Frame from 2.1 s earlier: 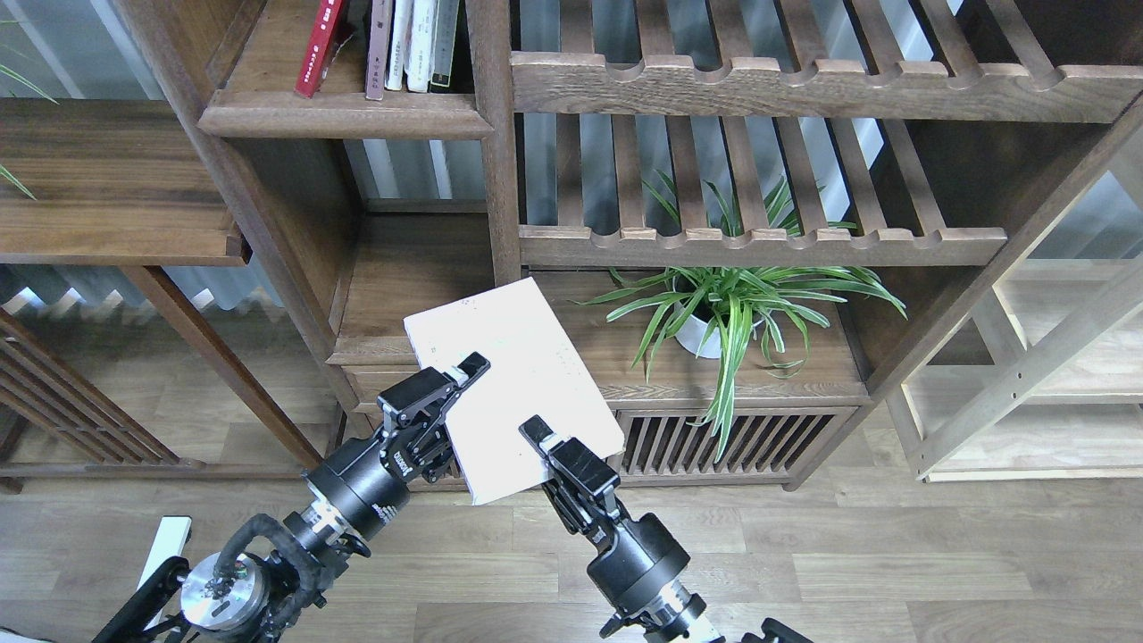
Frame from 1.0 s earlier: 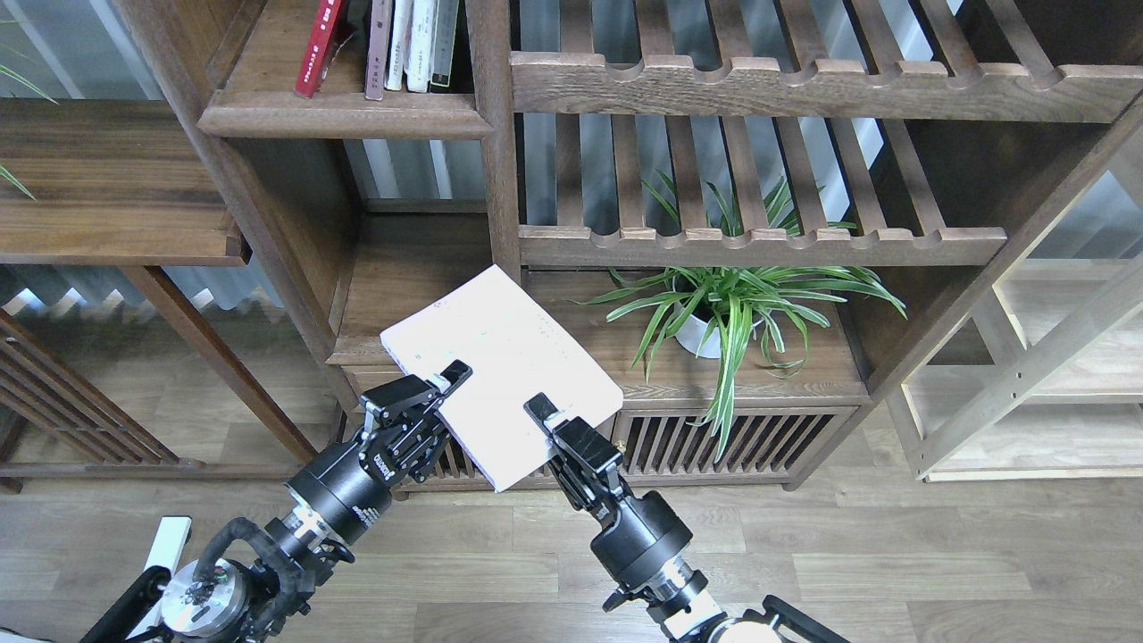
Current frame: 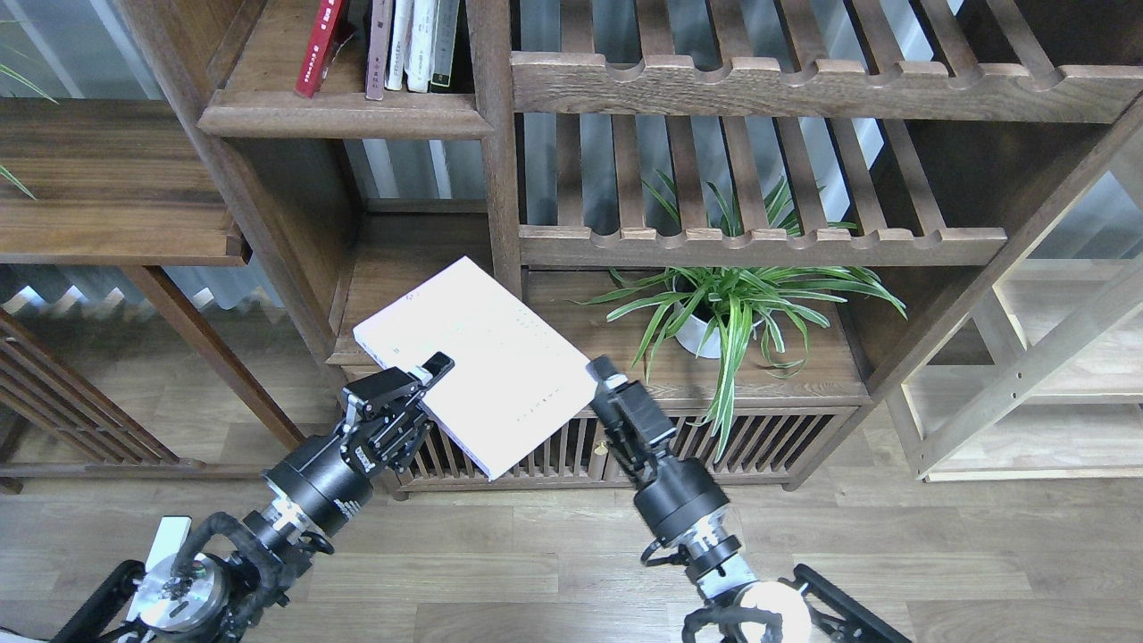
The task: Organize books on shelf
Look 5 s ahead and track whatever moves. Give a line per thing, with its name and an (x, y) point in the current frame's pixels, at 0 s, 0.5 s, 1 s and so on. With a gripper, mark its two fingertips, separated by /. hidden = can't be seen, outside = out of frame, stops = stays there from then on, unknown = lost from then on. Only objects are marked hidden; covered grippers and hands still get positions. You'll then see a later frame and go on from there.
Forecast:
white book: (477, 368) (425, 326) (332, 274) (205, 200) (107, 112) (92, 68) (109, 49) (125, 30) (158, 27) (178, 16) (225, 10)
robot's left gripper: (462, 365)/(463, 365) (411, 330)/(412, 331) (341, 290)/(341, 291) (195, 201)/(196, 203) (46, 75)/(49, 79) (34, 38)/(38, 43) (52, 0)/(55, 4) outside outside outside outside
robot's right gripper: (633, 363)/(564, 401) (670, 371)/(601, 402) (669, 373)/(600, 404) (660, 379)/(593, 413) (655, 370)/(589, 405) (651, 368)/(584, 404) (650, 368)/(584, 404) (651, 366)/(584, 402) (652, 365)/(584, 401) stops

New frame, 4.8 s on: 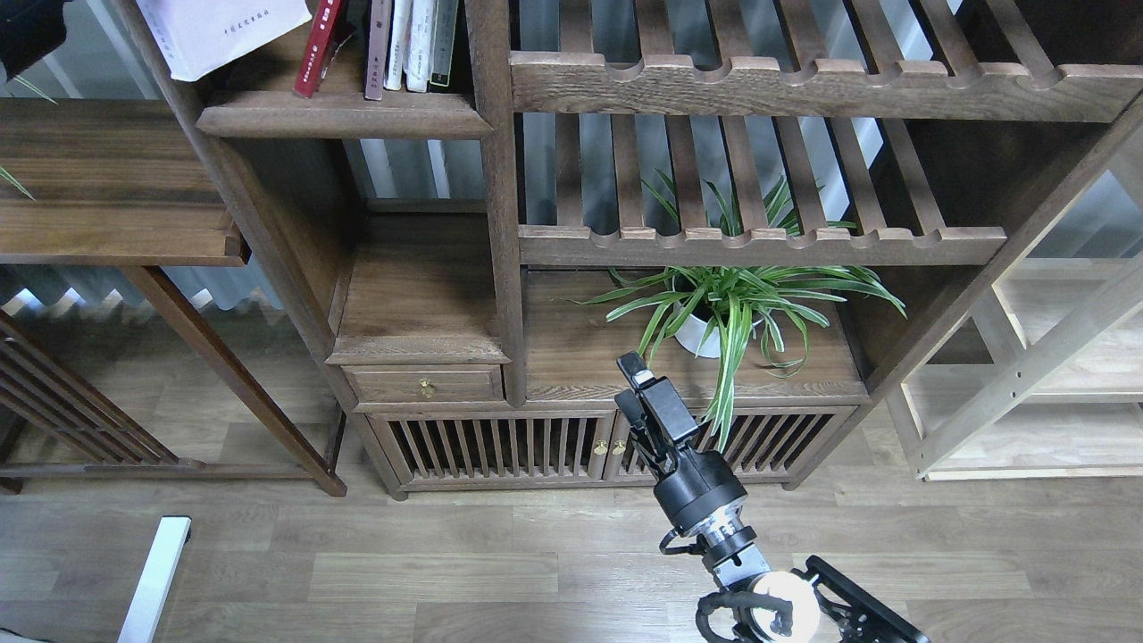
white book: (218, 12) (241, 6) (270, 5) (299, 13) (304, 20) (288, 32) (289, 38) (297, 43) (307, 48) (315, 53) (314, 55)
red book: (321, 43) (321, 43) (323, 43) (331, 43) (340, 43) stops
robot's left gripper: outside outside outside outside outside outside outside outside outside/(369, 24) outside/(373, 48) outside/(360, 79)
robot's right gripper: (656, 360)/(588, 395) (657, 358)/(589, 393) (664, 355)/(596, 388) (666, 355)/(597, 387) (677, 353)/(607, 383) (681, 351)/(612, 380) stops

